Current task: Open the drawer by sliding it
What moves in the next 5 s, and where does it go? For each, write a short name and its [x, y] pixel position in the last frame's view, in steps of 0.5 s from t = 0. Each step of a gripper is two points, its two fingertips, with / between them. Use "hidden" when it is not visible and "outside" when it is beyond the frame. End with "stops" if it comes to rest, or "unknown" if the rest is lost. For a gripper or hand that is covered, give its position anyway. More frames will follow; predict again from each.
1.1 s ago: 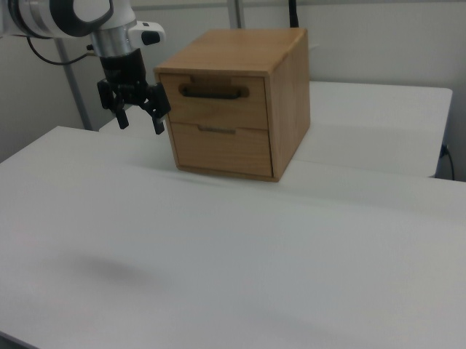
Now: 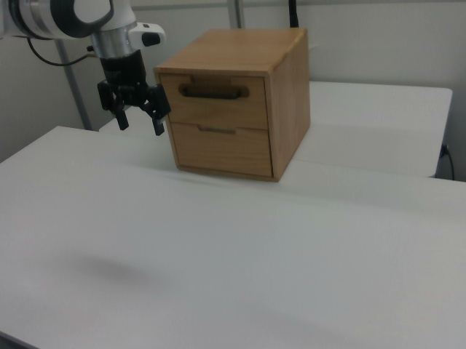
wooden drawer with black handle: [223, 90] [223, 90] [223, 90] [223, 90] [223, 90] [223, 90] [223, 90] [223, 90] [217, 96] [200, 113] [188, 125]
gripper: [161, 134]/[128, 129] [155, 134]/[123, 130] [157, 140]/[125, 137] [174, 122]/[157, 104] [192, 116]/[195, 87] [211, 109]/[214, 95] [220, 104]/[224, 91] [220, 104]/[223, 92] [218, 106]/[219, 101] [188, 132]/[189, 128] [171, 149]/[172, 144]

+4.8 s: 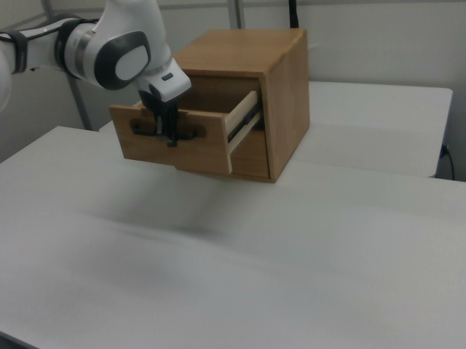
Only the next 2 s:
gripper: [175, 145]/[176, 141] [167, 154]/[168, 148] [153, 153]/[155, 129] [129, 132]/[124, 111] [159, 137]/[130, 133]

